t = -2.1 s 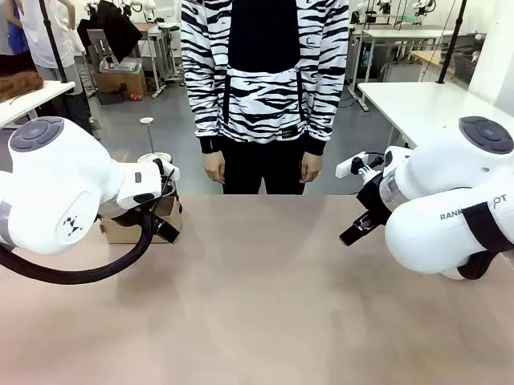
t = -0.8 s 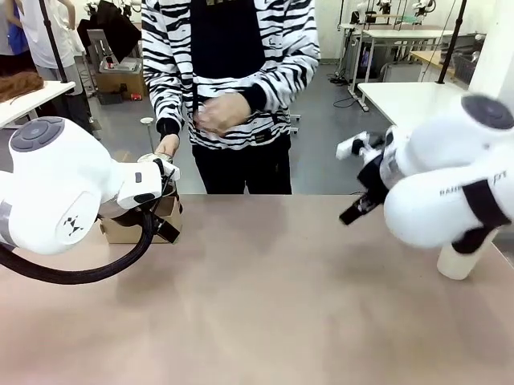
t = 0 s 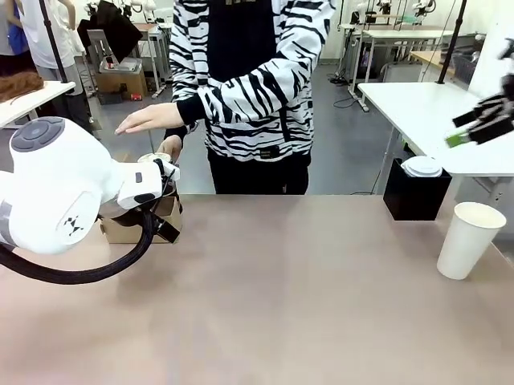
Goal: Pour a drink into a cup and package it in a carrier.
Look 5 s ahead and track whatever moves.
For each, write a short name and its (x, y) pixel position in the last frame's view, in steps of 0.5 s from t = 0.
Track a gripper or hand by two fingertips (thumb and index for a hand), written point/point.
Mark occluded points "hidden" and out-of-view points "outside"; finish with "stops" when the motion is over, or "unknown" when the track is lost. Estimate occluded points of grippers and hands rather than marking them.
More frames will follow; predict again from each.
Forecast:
glass French press: (161, 182) (161, 182) (161, 182) (161, 182) (161, 182) (161, 182) (161, 180) (155, 142) (153, 103) (169, 101) (184, 102)
white paper cup: (468, 240) (468, 240) (468, 240) (468, 240) (468, 240) (468, 240) (468, 240) (467, 240) (460, 243) (456, 242) (453, 243)
hand on the left: (174, 159)/(165, 167) (175, 159)/(165, 167) (175, 159)/(165, 167) (175, 160)/(165, 168) (173, 160)/(165, 168) (174, 160)/(165, 168) (174, 160)/(165, 168) (172, 116)/(163, 125) (168, 76)/(157, 83) (168, 73)/(157, 81) (181, 72)/(171, 82)
hand on the right: (133, 128)/(116, 132) (133, 132)/(116, 136) (137, 141)/(120, 147) (142, 149)/(126, 153) (149, 157)/(133, 160) (149, 157)/(133, 160) (150, 156)/(134, 160) (140, 112)/(124, 116) (139, 66)/(124, 67) (158, 62)/(144, 62) (174, 63)/(161, 63)
robot's right gripper: (457, 125)/(450, 142) (471, 140)/(470, 156) (482, 134)/(480, 150) outside outside (500, 222)/(510, 244) (486, 226)/(495, 248) (471, 230)/(481, 251) (452, 234)/(463, 255) (440, 232)/(451, 253) (435, 233)/(444, 250)

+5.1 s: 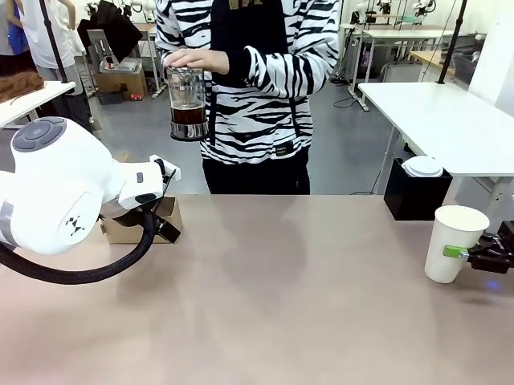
glass French press: (187, 103) (181, 106) (190, 97) (204, 99) (217, 102) (229, 106) (250, 118) (269, 135) (280, 148) stops
white paper cup: (453, 243) (457, 212) (371, 175) (348, 180) (326, 185) (316, 187) stops
hand on the left: (184, 72)/(174, 82) (174, 75)/(165, 84) (181, 70)/(174, 82) (192, 72)/(187, 84) (202, 74)/(200, 86) (214, 77)/(212, 90) (235, 88)/(233, 104) (261, 106)/(256, 120) (283, 120)/(274, 130) (290, 121)/(283, 130) (296, 120)/(289, 129)
hand on the right: (177, 63)/(164, 63) (171, 67)/(157, 67) (182, 56)/(169, 54) (200, 58)/(187, 57) (218, 61)/(205, 60) (232, 64)/(220, 64) (253, 77)/(241, 77) (272, 93)/(272, 97) (284, 104)/(300, 116) (288, 109)/(311, 124) (292, 110)/(315, 127)
robot's right gripper: (435, 233)/(444, 250) (439, 205)/(447, 221) (362, 167)/(360, 174) (315, 172)/(307, 180) (311, 175)/(301, 185) stops

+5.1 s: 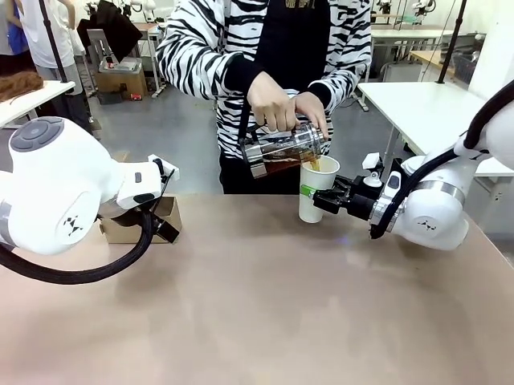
glass French press: (284, 151) (285, 149) (286, 149) (285, 150) (282, 151) (248, 158) (185, 171) (156, 182) stops
hand on the left: (297, 120)/(291, 129) (301, 116)/(296, 127) (305, 116)/(300, 126) (302, 117)/(297, 127) (291, 119)/(285, 130) (243, 128)/(235, 141) (182, 140)/(174, 153) (166, 152)/(159, 163) (182, 173)/(177, 182) (209, 185)/(206, 193) (255, 184)/(255, 192)
hand on the right: (292, 110)/(316, 128) (295, 109)/(319, 128) (297, 110)/(321, 128) (296, 110)/(320, 128) (287, 108)/(310, 124) (246, 110)/(253, 120) (187, 130)/(174, 137) (161, 141)/(146, 148) (246, 161)/(241, 168) (328, 167)/(335, 173) (406, 152)/(428, 156)

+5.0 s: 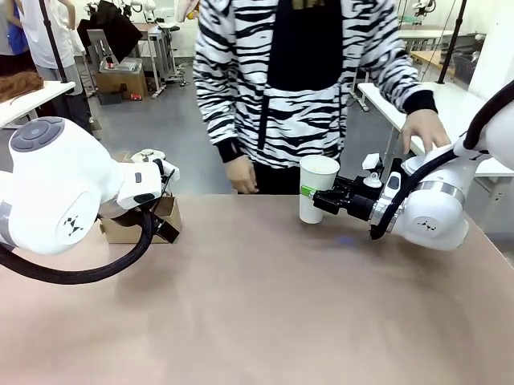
glass French press: (156, 182) (156, 182) (156, 182) (156, 182) (156, 182) (156, 182) (156, 182) (156, 182) (180, 178) (295, 152) (408, 124)
white paper cup: (316, 188) (316, 188) (316, 188) (316, 188) (316, 189) (316, 190) (316, 191) (316, 191) (316, 191) (345, 154) (379, 90)
white plastic lid: (422, 166) (382, 156) (343, 146) (327, 155) (320, 165) (320, 166) (320, 167) (320, 167) (320, 167) (350, 124) (388, 49)
hand on the left: (255, 184)/(255, 192) (274, 195)/(277, 208) (293, 207)/(300, 223) (299, 209)/(305, 225) (295, 205)/(299, 220) (258, 190)/(262, 202) (214, 176)/(221, 186) (171, 156)/(165, 164) (189, 148)/(182, 157) (290, 132)/(284, 145) (399, 115)/(393, 126)
hand on the right: (406, 152)/(428, 156) (368, 142)/(382, 152) (330, 131)/(337, 148) (310, 145)/(316, 162) (302, 162)/(308, 177) (322, 167)/(329, 179) (336, 173)/(345, 183) (324, 170)/(328, 180) (323, 154)/(324, 163) outside outside
robot's right gripper: (311, 179)/(301, 189) (311, 179)/(301, 189) (311, 179)/(301, 189) (311, 179)/(301, 189) (312, 179)/(302, 189) (311, 181)/(301, 190) (311, 181)/(301, 190) (311, 181)/(301, 190) (311, 181)/(301, 191) (337, 146)/(329, 153) (375, 79)/(368, 81)

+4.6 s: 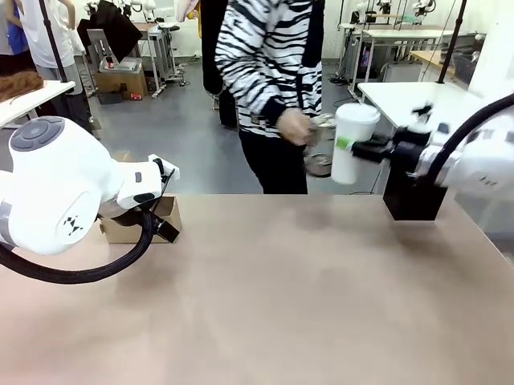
glass French press: (322, 146) (430, 118) (434, 105) (439, 91) (454, 89) (464, 90) stops
white paper cup: (352, 144) (385, 77) (384, 75) stops
white plastic lid: (358, 113) (395, 33) (393, 30) (391, 26) stops
hand on the left: (314, 128)/(308, 142) (420, 111)/(414, 122) outside outside outside outside outside outside (278, 117)/(276, 124) (266, 117)/(264, 123) (247, 117)/(245, 124)
hand on the right: outside outside outside outside outside outside outside outside (329, 111)/(328, 118) (324, 113)/(324, 119) (316, 115)/(315, 122)
robot's left gripper: (175, 240)/(148, 222) (175, 240)/(148, 222) (175, 240)/(148, 222) (175, 240)/(148, 222) (175, 239)/(148, 221) (158, 200)/(126, 187) (136, 145)/(97, 140) (146, 155)/(108, 155) (143, 158)/(113, 160) (132, 163)/(124, 164) (129, 166)/(125, 166)
robot's right gripper: (347, 133)/(339, 138) (375, 70)/(369, 71) (371, 62)/(365, 62) stops

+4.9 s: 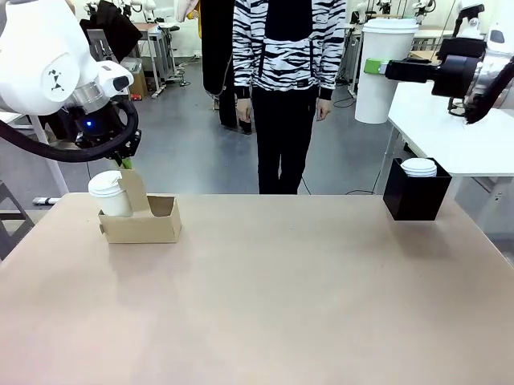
white paper cup: (382, 71) (382, 71) (382, 71) (382, 71) (382, 71) (382, 71) (382, 71) (367, 79) (346, 89) (301, 109) (284, 120)
white plastic lid: (390, 25) (390, 25) (390, 25) (390, 25) (390, 25) (390, 25) (390, 25) (376, 32) (355, 44) (309, 69) (291, 83)
brown cardboard cup carrier: (140, 211) (143, 205) (146, 200) (178, 215) (228, 246) (241, 261) (244, 269) stops
white lidded paper cup: (115, 203) (117, 196) (118, 190) (150, 204) (201, 233) (215, 248) (219, 257) stops
hand on the left: (250, 116)/(248, 123) (235, 121)/(234, 128) (221, 126)/(221, 133) outside outside outside (218, 169)/(218, 177) (211, 182)/(210, 190) (208, 192)/(205, 200) (218, 191)/(215, 201) (227, 190)/(224, 200)
hand on the right: (318, 115)/(317, 121) (306, 118)/(307, 124) (294, 121)/(296, 127) (294, 132)/(296, 137) (303, 146)/(303, 152) (308, 153)/(307, 159) (311, 158)/(309, 164) (310, 166)/(308, 172) (309, 173)/(307, 180) (317, 184)/(315, 190) (331, 190)/(331, 197)
robot's left gripper: (131, 165)/(123, 165) (127, 166)/(127, 166) (128, 156)/(127, 156) (176, 142)/(175, 142) (232, 187)/(231, 187) (247, 216)/(246, 216) (249, 219)/(248, 219) (267, 218)/(233, 214) (256, 191)/(211, 180) (166, 181)/(133, 155) (143, 184)/(116, 154)
robot's right gripper: (371, 64)/(366, 65) (372, 64)/(366, 65) (371, 65)/(366, 65) (372, 65)/(366, 65) (371, 65)/(366, 65) (371, 65)/(366, 65) (371, 65)/(366, 65) (371, 65)/(366, 65) (333, 79)/(334, 83) (282, 95)/(286, 113) (267, 110)/(272, 129)

